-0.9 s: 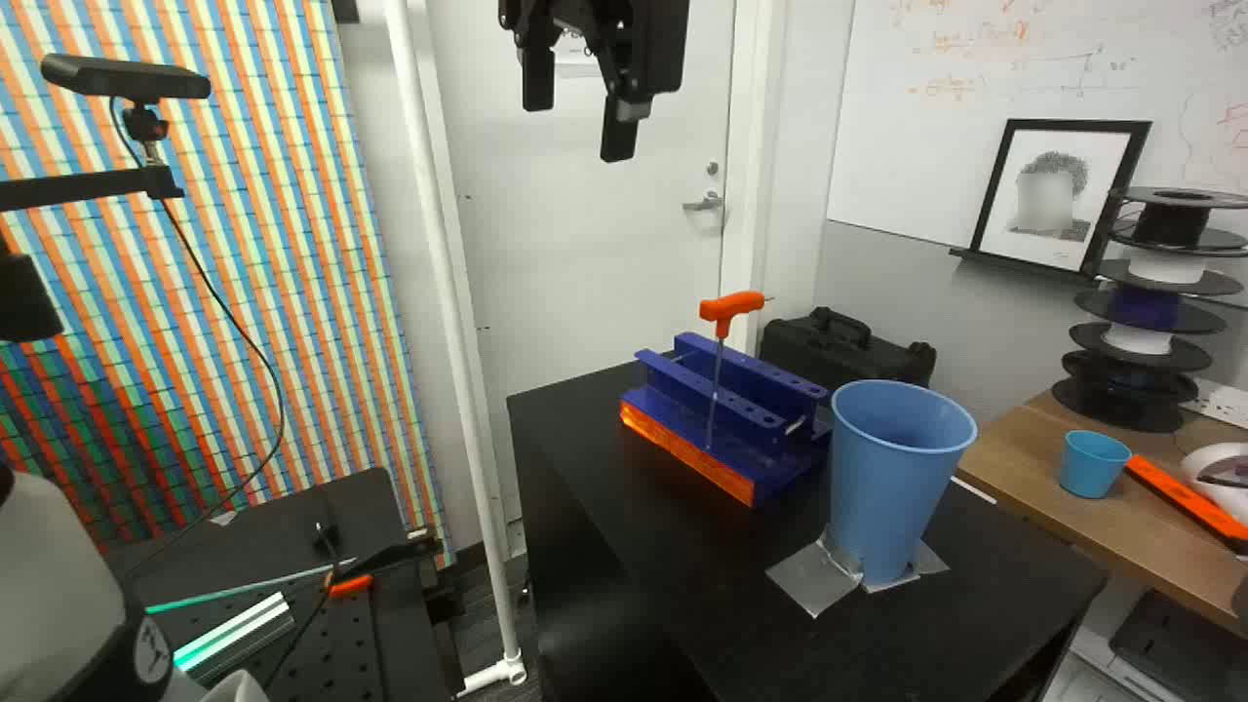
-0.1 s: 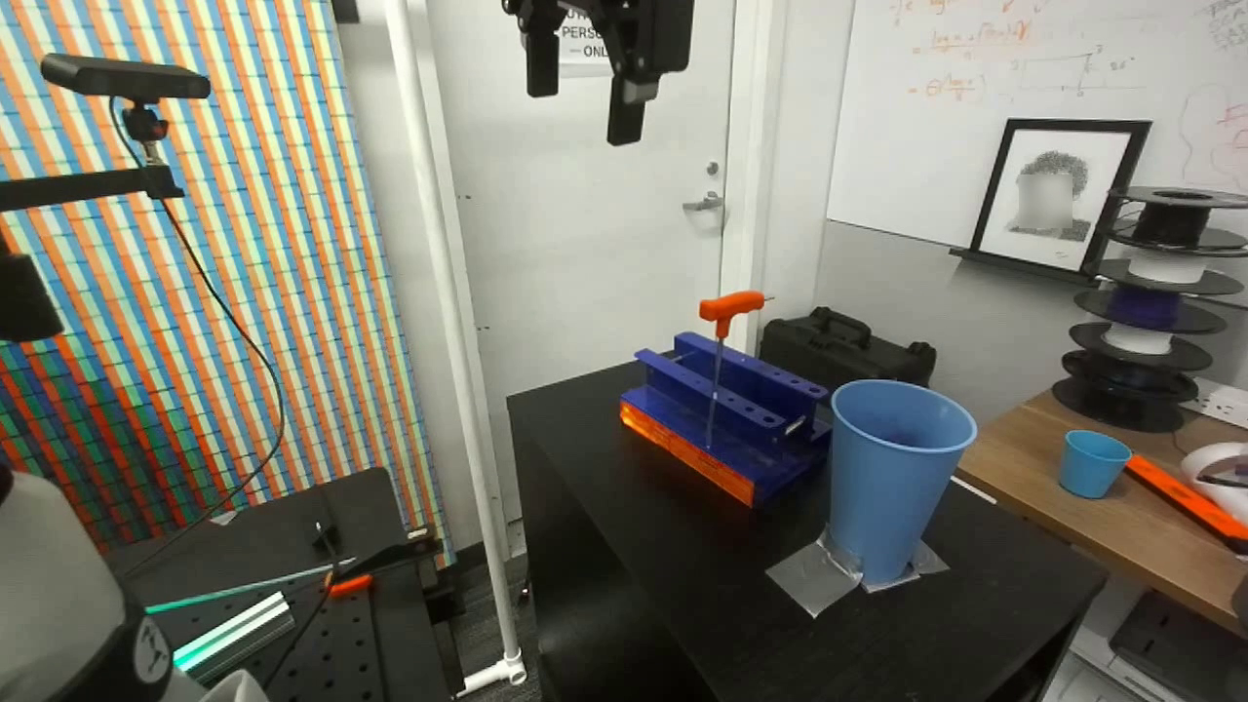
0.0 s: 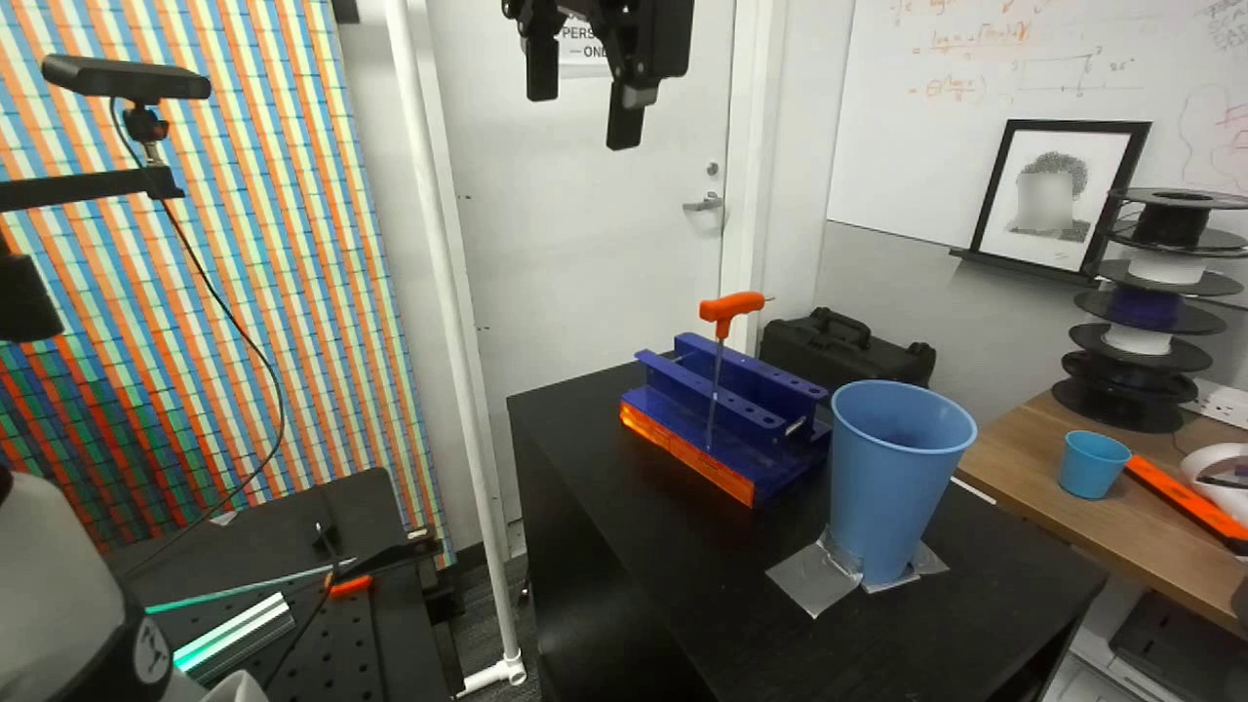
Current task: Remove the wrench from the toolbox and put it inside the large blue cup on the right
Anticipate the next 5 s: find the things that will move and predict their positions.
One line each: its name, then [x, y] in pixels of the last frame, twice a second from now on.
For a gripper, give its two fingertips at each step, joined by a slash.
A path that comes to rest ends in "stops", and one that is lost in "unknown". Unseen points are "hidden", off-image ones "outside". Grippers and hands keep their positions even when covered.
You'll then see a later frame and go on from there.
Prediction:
orange T-handle hex wrench: [723, 343] [723, 343] [723, 343] [723, 343] [723, 343] [725, 344] [731, 346] [742, 343] [758, 296] [778, 209] [805, 175]
blue and orange toolbox: [725, 417] [725, 417] [725, 417] [725, 417] [725, 417] [727, 418] [733, 422] [741, 425] [753, 422] stops
gripper: [622, 146]/[546, 103] [698, 193]/[613, 161] [797, 242]/[709, 217] [791, 264]/[712, 241] [765, 306]/[691, 278] [755, 317]/[703, 301] [736, 322]/[719, 317] [745, 321]/[728, 315] [763, 271]/[744, 267] [782, 179]/[761, 179] [803, 135]/[781, 136]

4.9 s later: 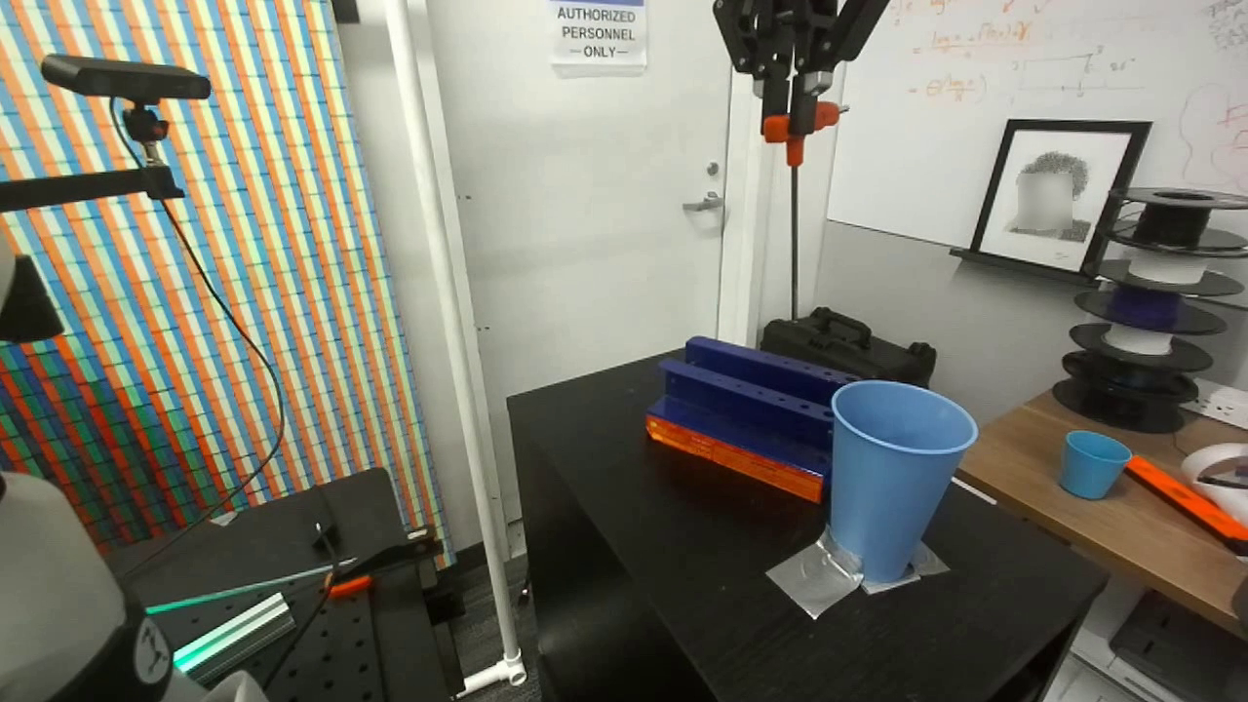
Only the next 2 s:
orange T-handle hex wrench: [796, 174] [862, 191] [889, 250] [901, 337] [911, 413]
gripper: [798, 134]/[776, 136] [870, 151]/[842, 152] [896, 212]/[867, 209] [896, 307]/[859, 298] [966, 281]/[852, 260]

